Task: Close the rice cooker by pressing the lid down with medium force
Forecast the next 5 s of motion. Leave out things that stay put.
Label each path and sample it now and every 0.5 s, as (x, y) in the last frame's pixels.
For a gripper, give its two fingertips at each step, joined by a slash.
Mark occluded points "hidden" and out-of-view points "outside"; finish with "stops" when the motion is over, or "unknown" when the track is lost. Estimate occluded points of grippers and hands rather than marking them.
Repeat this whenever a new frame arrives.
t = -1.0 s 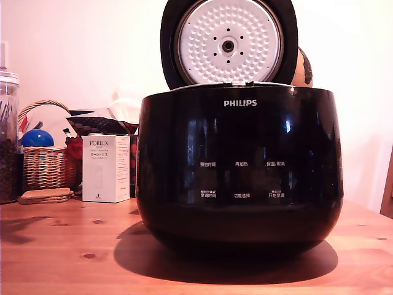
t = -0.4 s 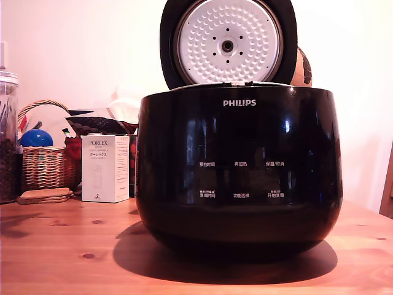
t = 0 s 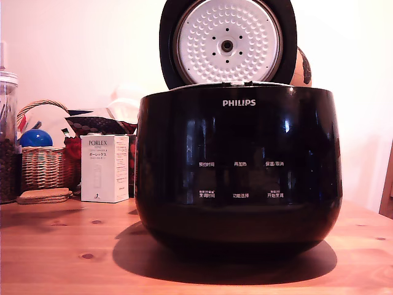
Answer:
black rice cooker lid: (229, 43) (227, 43) (228, 42) (230, 43) (233, 44) (233, 44) (233, 43) (234, 46) (236, 47) (237, 48) (238, 55)
black robot gripper: outside (200, 9)/(196, 7) (205, 11)/(202, 9) outside outside outside outside outside (217, 17)/(213, 15) (215, 26)/(211, 24) (218, 36)/(213, 34)

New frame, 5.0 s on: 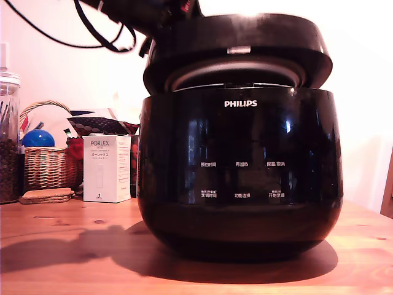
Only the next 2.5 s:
black rice cooker lid: (238, 54) (238, 66) (238, 67) stops
black robot gripper: (217, 35)/(213, 33) (227, 48)/(222, 47) (232, 47)/(227, 46) (231, 49)/(226, 47) (228, 41)/(224, 41) (227, 26)/(224, 28)

